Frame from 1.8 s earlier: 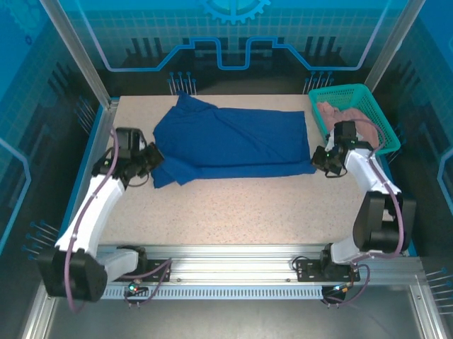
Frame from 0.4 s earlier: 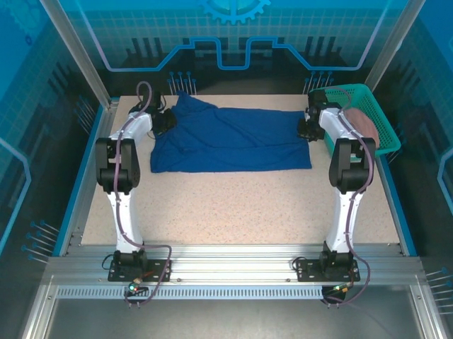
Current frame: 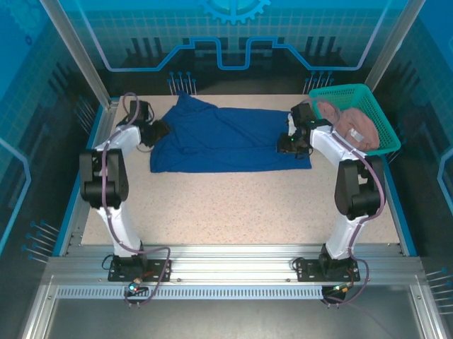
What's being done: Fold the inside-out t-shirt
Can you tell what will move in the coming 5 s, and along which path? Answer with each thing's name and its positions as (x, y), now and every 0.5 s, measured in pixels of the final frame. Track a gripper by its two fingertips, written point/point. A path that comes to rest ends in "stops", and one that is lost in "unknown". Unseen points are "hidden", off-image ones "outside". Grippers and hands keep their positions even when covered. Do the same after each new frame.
blue t-shirt: (226, 139) (226, 139) (226, 139) (226, 139) (227, 144) (229, 154) (230, 158) (229, 162) (228, 171) (227, 176) (227, 176)
robot's left gripper: (158, 139)/(168, 131) (181, 151)/(189, 146) (196, 129)/(196, 128) (197, 122)/(207, 116) (169, 162)/(180, 155) (167, 183)/(179, 176) (186, 156)/(196, 150) (197, 140)/(207, 134) (180, 174)/(190, 167) (170, 179)/(182, 171) (171, 127)/(183, 120)
robot's right gripper: (281, 149)/(288, 150) (278, 153)/(286, 154) (278, 152)/(286, 153) (282, 154)/(291, 156) (292, 167)/(300, 167) (300, 187)/(310, 187) (287, 171)/(296, 172) (285, 170)/(295, 171) (295, 182)/(304, 183) (294, 181)/(308, 183) (277, 148)/(296, 150)

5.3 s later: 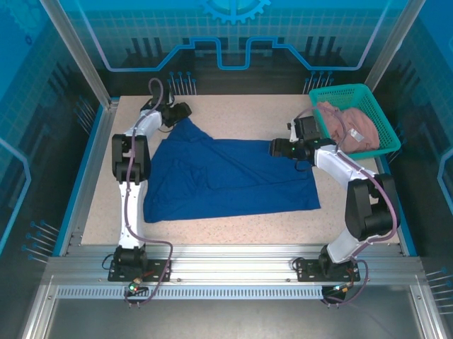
blue t-shirt: (227, 176) (227, 176) (227, 176) (227, 176) (227, 176) (227, 175) (228, 176) (229, 180) (230, 183) stops
robot's left gripper: (176, 120)/(187, 113) (179, 116)/(185, 111) (181, 115)/(182, 115) (183, 115)/(183, 115) (184, 115)/(184, 115) (179, 103)/(180, 103) (172, 124)/(172, 124) (171, 138)/(171, 138) (169, 148)/(170, 148) (169, 158)/(169, 158) (169, 170)/(169, 170)
robot's right gripper: (274, 149)/(293, 151) (270, 150)/(290, 152) (287, 139)/(304, 142) (294, 139)/(308, 142) (298, 142)/(303, 143) (299, 140)/(299, 140) (302, 139)/(303, 139) (305, 143)/(306, 143) (307, 148)/(307, 148) (308, 158)/(309, 158) (300, 166)/(311, 165)

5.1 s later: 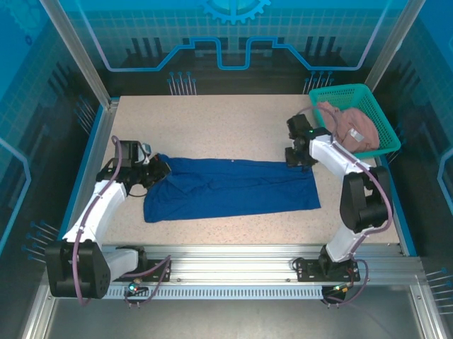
robot's left gripper: (169, 171)/(169, 171) (169, 171)/(169, 171) (169, 170)/(169, 170) (170, 170)/(170, 170) (171, 169)/(171, 169) (172, 169)/(172, 168) (172, 169)/(172, 168) (172, 168)/(172, 168) (172, 169)/(172, 168) (172, 190)/(174, 188) (160, 190)/(169, 182)
robot's right gripper: (292, 163)/(304, 161) (205, 187)/(216, 182) (186, 192)/(196, 190) (183, 183)/(192, 182) (178, 184)/(191, 183) (178, 196)/(198, 187) (179, 191)/(198, 178) (186, 181)/(203, 169) (195, 181)/(210, 170) (202, 193)/(209, 186) (204, 198)/(215, 184)

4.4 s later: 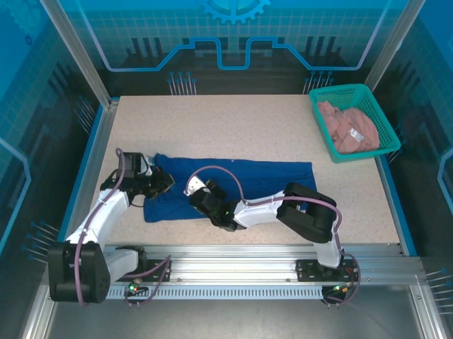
robot's left gripper: (173, 182)/(173, 182) (161, 195)/(169, 188) (173, 186)/(180, 178) (163, 176)/(173, 168) (145, 183)/(165, 169) (153, 191)/(172, 179) (151, 189)/(170, 179) (151, 191)/(170, 181) (162, 190)/(177, 183) (179, 188)/(185, 186) (179, 188)/(179, 188)
robot's right gripper: (201, 191)/(208, 183) (206, 203)/(216, 188) (196, 196)/(203, 191) (204, 200)/(211, 197) (227, 181)/(240, 176) (240, 182)/(253, 179) (240, 182)/(252, 180) (240, 182)/(253, 180) stops

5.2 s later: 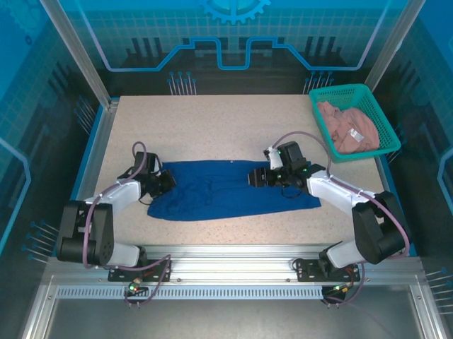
blue t-shirt: (233, 189) (223, 185) (208, 183) (197, 182) (192, 180) (194, 180) (203, 179) (215, 180) (223, 181) stops
robot's left gripper: (172, 185)/(173, 184) (164, 176)/(164, 176) (144, 172)/(145, 172) (139, 169)/(139, 169) (134, 162)/(134, 162) (139, 160)/(140, 159) (162, 159)/(163, 159) (190, 162)/(190, 162) (213, 165)/(213, 165) (255, 164)/(268, 161) (190, 182)/(208, 175)
robot's right gripper: (250, 179)/(264, 178) (271, 167)/(287, 168) (264, 164)/(279, 164) (253, 170)/(264, 168) (255, 172)/(266, 169) (253, 177)/(261, 175) (253, 177)/(261, 175) (252, 176)/(260, 174) (249, 176)/(260, 174) (276, 169)/(291, 169) (231, 164)/(251, 159)

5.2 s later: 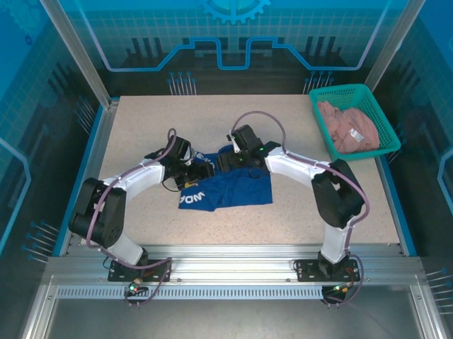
blue t-shirt: (226, 181) (226, 181) (226, 181) (226, 181) (226, 181) (229, 180) (236, 179) (239, 179) (240, 183) (236, 188) (235, 189)
robot's left gripper: (193, 183)/(211, 176) (214, 183)/(225, 178) (256, 189)/(267, 189) (215, 166)/(230, 163) (205, 170)/(220, 167) (195, 170)/(211, 167) (194, 172)/(210, 169) (208, 186)/(223, 185) (217, 201)/(232, 202) (235, 187)/(249, 188) (217, 151)/(230, 150)
robot's right gripper: (222, 163)/(244, 156) (233, 161)/(250, 155) (256, 148)/(271, 147) (258, 190)/(272, 191) (250, 196)/(258, 198) (255, 185)/(255, 185) (267, 184)/(268, 184) (272, 180)/(282, 180) (267, 191)/(271, 192) (264, 157)/(271, 158) (265, 162)/(273, 163)

